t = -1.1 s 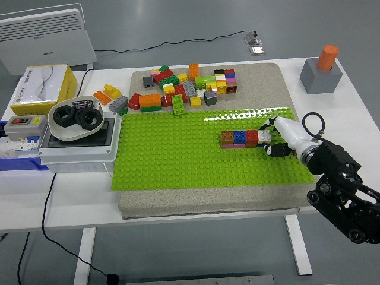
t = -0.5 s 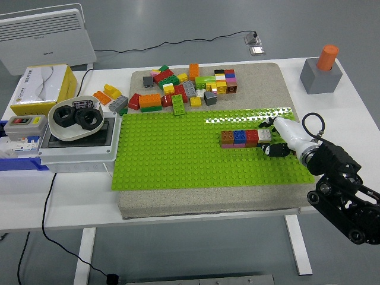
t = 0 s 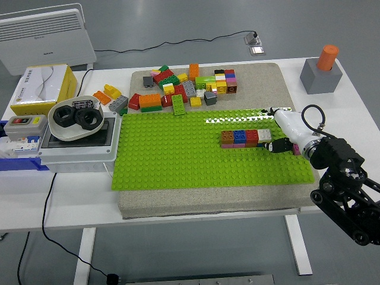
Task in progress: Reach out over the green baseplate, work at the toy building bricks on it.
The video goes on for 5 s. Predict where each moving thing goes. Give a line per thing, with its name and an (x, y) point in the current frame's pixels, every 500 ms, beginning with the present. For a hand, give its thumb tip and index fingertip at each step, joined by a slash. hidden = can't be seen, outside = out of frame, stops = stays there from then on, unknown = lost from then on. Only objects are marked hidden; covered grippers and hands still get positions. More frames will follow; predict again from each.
white and black robot hand: (258, 145)/(262, 111) (250, 144)/(261, 111) (246, 145)/(264, 128) (249, 148)/(266, 129) (250, 150)/(266, 129) (250, 152)/(266, 131) (250, 151)/(265, 130) (250, 145)/(265, 124) (251, 148)/(266, 126) (276, 133)/(293, 114) (313, 117)/(333, 99)

